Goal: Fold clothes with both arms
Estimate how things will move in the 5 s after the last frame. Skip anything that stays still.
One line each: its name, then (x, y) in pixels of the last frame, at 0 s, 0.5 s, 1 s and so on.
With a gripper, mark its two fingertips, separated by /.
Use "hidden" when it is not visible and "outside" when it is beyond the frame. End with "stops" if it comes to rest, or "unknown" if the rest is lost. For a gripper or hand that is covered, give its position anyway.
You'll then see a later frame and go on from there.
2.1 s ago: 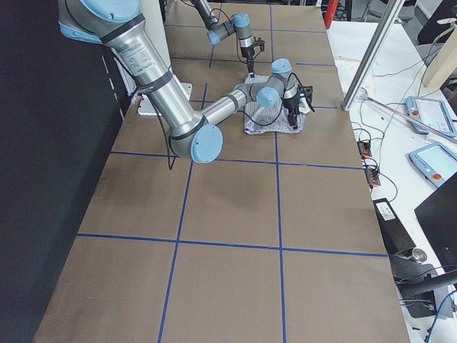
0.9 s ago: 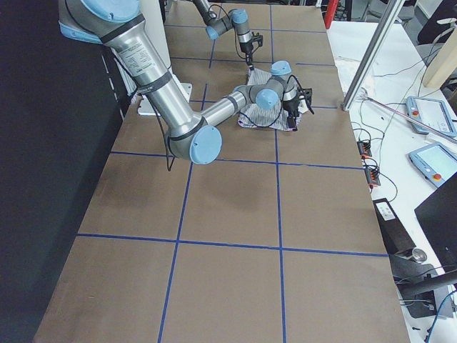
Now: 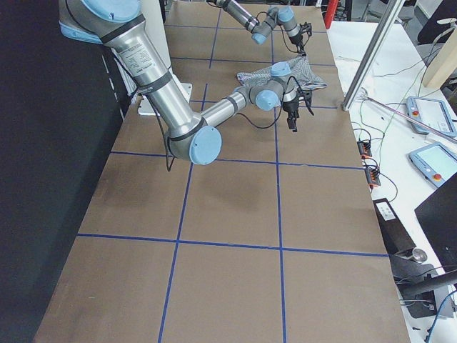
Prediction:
striped shirt: (284, 81) (290, 81) (290, 81) (291, 81) (291, 81) (291, 81) (291, 81) (289, 83) (287, 87) (284, 91) (278, 99)
robot's left gripper: (304, 57)/(304, 58) (315, 56)/(315, 58) (313, 39)/(309, 47) (310, 37)/(306, 46) (309, 39)/(304, 47) (308, 39)/(304, 48) (308, 39)/(304, 48) (308, 39)/(304, 48) (307, 40)/(303, 49) (305, 45)/(300, 53) (305, 45)/(300, 53)
robot's right gripper: (297, 119)/(295, 132) (295, 117)/(293, 130) (296, 103)/(293, 114) (296, 93)/(292, 100) (294, 95)/(289, 103) (293, 98)/(288, 105) (292, 97)/(288, 104) (291, 100)/(290, 100) (289, 98)/(288, 98) (274, 110)/(273, 110) (263, 121)/(262, 121)

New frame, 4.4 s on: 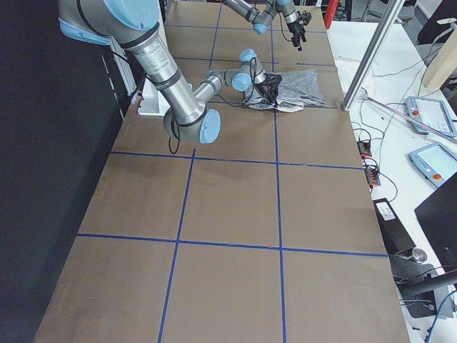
striped shirt: (285, 90) (279, 97) (274, 104) stops
robot's left gripper: (305, 45)/(301, 53) (305, 45)/(300, 53) (304, 46)/(300, 54) (302, 50)/(297, 58) (300, 52)/(296, 60) stops
robot's right gripper: (277, 107)/(276, 107) (264, 119)/(263, 120) (260, 122)/(259, 124) (248, 111)/(245, 121) (230, 105)/(228, 117) (228, 108)/(227, 111) (231, 110)/(231, 112) (233, 111)/(232, 115) (233, 112)/(233, 115) (235, 115)/(235, 115) (235, 120)/(235, 120)

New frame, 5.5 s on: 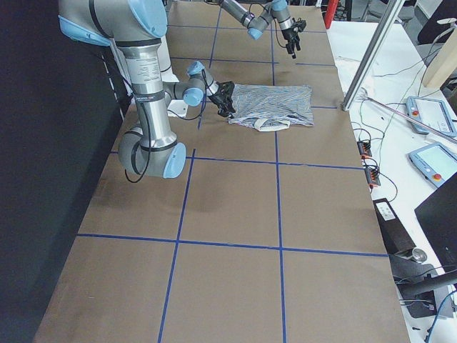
robot's left gripper: (299, 53)/(295, 60) (290, 54)/(287, 59) (258, 64)/(257, 66) (240, 80)/(242, 81) (236, 84)/(239, 85) (233, 86)/(236, 87) stops
robot's right gripper: (235, 114)/(233, 119) (235, 98)/(232, 112) (240, 97)/(237, 112) (241, 97)/(238, 112) (241, 97)/(238, 113) (241, 97)/(238, 113) (241, 97)/(238, 113) (241, 97)/(238, 113) (241, 98)/(238, 113) (242, 100)/(238, 115) (244, 104)/(239, 115)

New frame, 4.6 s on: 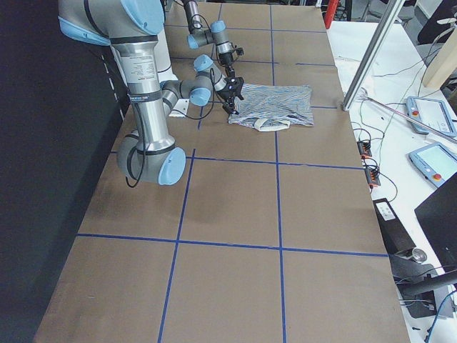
striped shirt: (271, 106) (271, 106) (271, 106) (271, 106) (271, 106) (271, 106) (270, 105) (269, 104) (257, 104) (252, 104) (256, 106)
robot's left gripper: (234, 87)/(234, 87) (234, 87)/(234, 87) (234, 87)/(234, 87) (234, 87)/(234, 87) (234, 87)/(234, 87) (234, 87)/(234, 87) (234, 87)/(234, 87) (232, 80)/(232, 80) (223, 59)/(223, 60) (228, 63)/(228, 63) (250, 68)/(250, 68)
robot's right gripper: (242, 100)/(238, 115) (244, 104)/(239, 115) (243, 107)/(237, 117) (242, 110)/(236, 118) (239, 113)/(234, 121) (238, 113)/(233, 119) (236, 116)/(235, 117) (236, 107)/(236, 108) (225, 91)/(225, 92) (227, 95)/(226, 96) (246, 99)/(245, 100)

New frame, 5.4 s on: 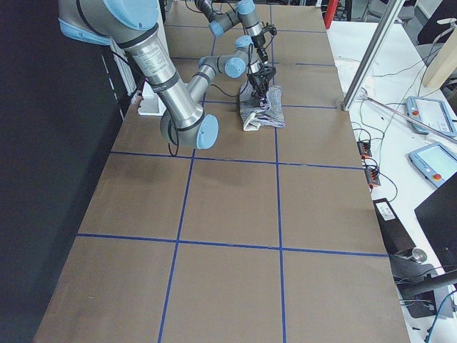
striped shirt: (260, 106) (261, 106) (262, 106) (263, 106) (263, 106) (264, 106) (266, 106) (268, 106) stops
robot's left gripper: (267, 69)/(267, 69) (274, 77)/(274, 77) (275, 78)/(276, 79) (276, 63)/(275, 69) (275, 61)/(274, 67) (275, 61)/(274, 67) (275, 61)/(274, 67) (276, 67)/(275, 74) (272, 83)/(272, 91) (272, 88)/(272, 97) (279, 86)/(280, 95)
robot's right gripper: (265, 102)/(264, 103) (275, 108)/(274, 109) (275, 108)/(274, 111) (274, 96)/(269, 106) (265, 96)/(262, 106) (271, 105)/(269, 114) (291, 112)/(289, 121) (305, 107)/(303, 117) (302, 105)/(300, 115) stops

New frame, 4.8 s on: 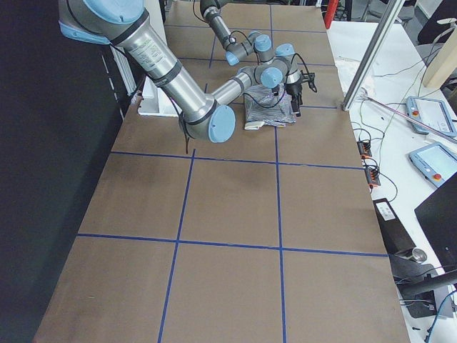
striped shirt: (268, 105) (274, 102) (278, 99) stops
robot's left gripper: (276, 87)/(276, 97) (285, 83)/(286, 92) (293, 75)/(294, 85) (295, 74)/(295, 83) (285, 57)/(283, 66) (275, 20)/(270, 29) outside/(268, 2) outside/(263, 2) outside/(254, 1) stops
robot's right gripper: (300, 106)/(299, 116) (300, 107)/(298, 117) (300, 107)/(299, 118) (299, 104)/(297, 115) (289, 102)/(289, 115) (276, 125)/(281, 140) (260, 186)/(268, 205) (233, 227)/(236, 251) (220, 234)/(219, 259) (220, 237)/(221, 262) (221, 232)/(222, 258)

